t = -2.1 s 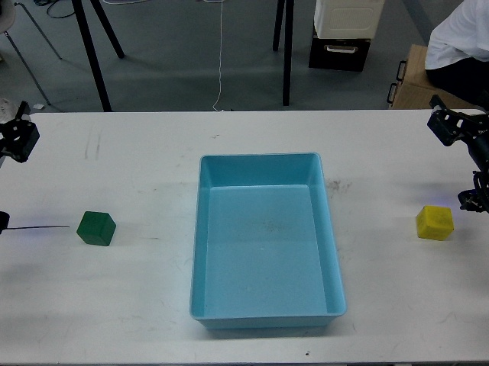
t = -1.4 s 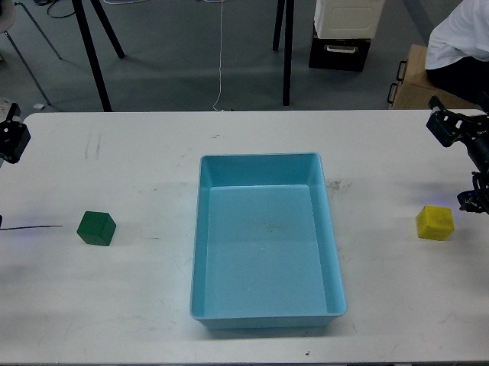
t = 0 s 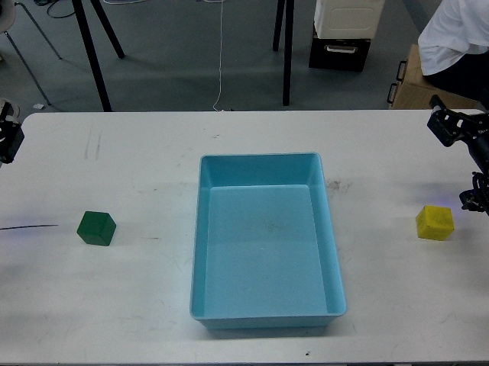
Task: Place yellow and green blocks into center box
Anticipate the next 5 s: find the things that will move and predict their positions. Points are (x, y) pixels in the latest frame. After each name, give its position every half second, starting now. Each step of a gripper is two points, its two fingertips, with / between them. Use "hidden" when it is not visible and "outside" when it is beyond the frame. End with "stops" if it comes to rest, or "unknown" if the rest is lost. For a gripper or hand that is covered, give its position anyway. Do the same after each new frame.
right gripper: (435, 97)/(486, 92) outside outside outside (442, 113)/(453, 120) (430, 141)/(442, 147) (440, 175)/(449, 179) (426, 201)/(438, 203) (423, 213)/(435, 216) (420, 212)/(433, 214) (423, 208)/(435, 211)

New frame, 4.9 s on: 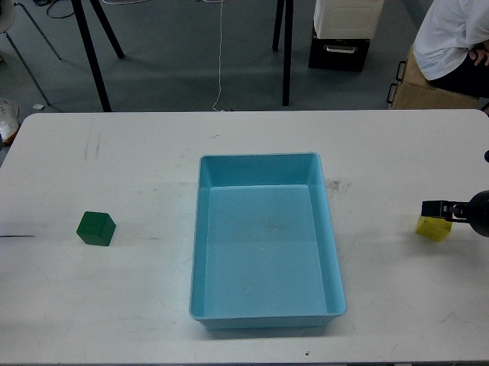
yellow block: (434, 223) (434, 223) (434, 223) (436, 222) (435, 222) (432, 221) (426, 217) (384, 179) (326, 174) (293, 198) (261, 220)
right gripper: (423, 208)/(435, 211) (424, 208)/(435, 211) (419, 213)/(432, 215) (417, 214)/(430, 216) (411, 214)/(425, 216) (412, 214)/(424, 216) (408, 210)/(419, 212) (371, 169)/(381, 174) (316, 155)/(327, 160) (285, 162)/(297, 167) (255, 169)/(269, 173)

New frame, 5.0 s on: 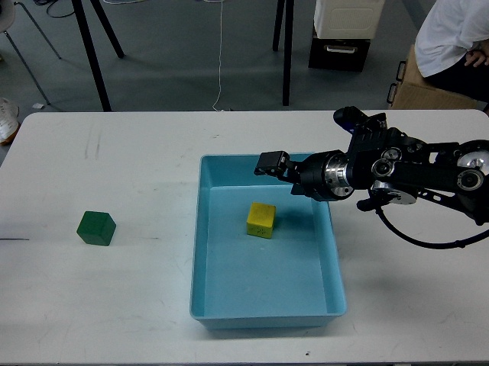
right gripper: (255, 170)/(269, 174) (310, 131)/(317, 111) (386, 91)/(385, 38) outside (427, 72)/(474, 46) (403, 105)/(450, 86) (410, 109)/(457, 97) (420, 110)/(468, 104) (422, 114)/(469, 109) stops

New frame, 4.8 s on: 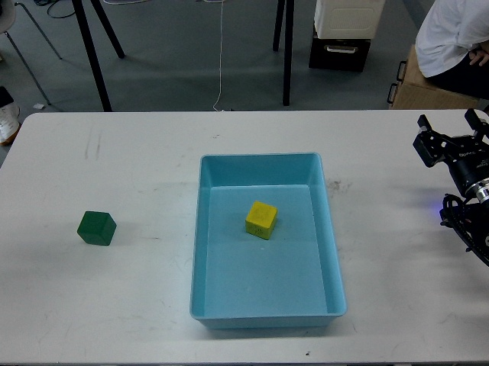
green block: (96, 229) (96, 229) (96, 229) (96, 229) (96, 229) (96, 229) (96, 229) (99, 228) (102, 228) (100, 218) (96, 159)
left gripper: outside (49, 181)/(0, 169) (89, 205)/(42, 190) (105, 219)/(60, 205) (109, 226)/(65, 214) (113, 225)/(68, 215) (116, 226)/(72, 217) (116, 227)/(79, 218) (117, 227)/(86, 218) (114, 216)/(88, 209) (106, 152)/(85, 153)
right gripper: (422, 116)/(470, 111) (419, 119)/(466, 112) (422, 120)/(470, 112) (423, 120)/(471, 113) (425, 123)/(473, 115) stops

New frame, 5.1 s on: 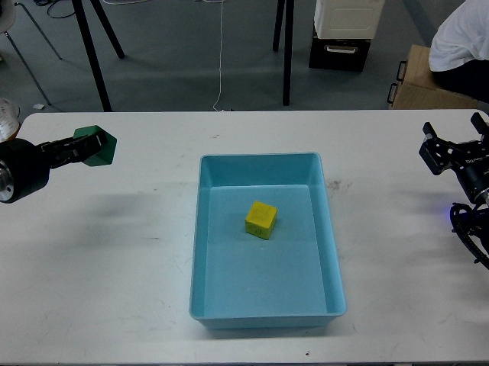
green block: (95, 146) (147, 129) (194, 161) (215, 185) (232, 206) (244, 212) (244, 211) (242, 208) (240, 227) (239, 246) (238, 252)
left gripper: (105, 137)/(84, 140) (156, 120)/(135, 126) (204, 150)/(183, 156) (224, 174)/(204, 180) (242, 196)/(221, 201) (254, 201)/(233, 205) (254, 201)/(233, 204) (252, 198)/(231, 201) (255, 187)/(234, 189) (257, 176)/(237, 177) (222, 105)/(197, 104)

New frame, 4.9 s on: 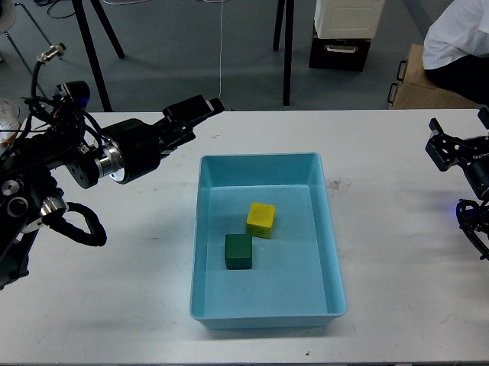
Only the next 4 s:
left gripper: (222, 105)/(197, 104) outside outside outside (33, 88)/(0, 72) (82, 96)/(29, 81) (110, 113)/(54, 100) (119, 124)/(64, 113) (113, 124)/(58, 116)
right gripper: (433, 120)/(482, 110) (432, 120)/(481, 110) (430, 120)/(479, 110) (429, 121)/(478, 111) (429, 121)/(478, 110) (431, 121)/(480, 110) (425, 123)/(474, 113) (424, 120)/(472, 115) (426, 117)/(472, 117)

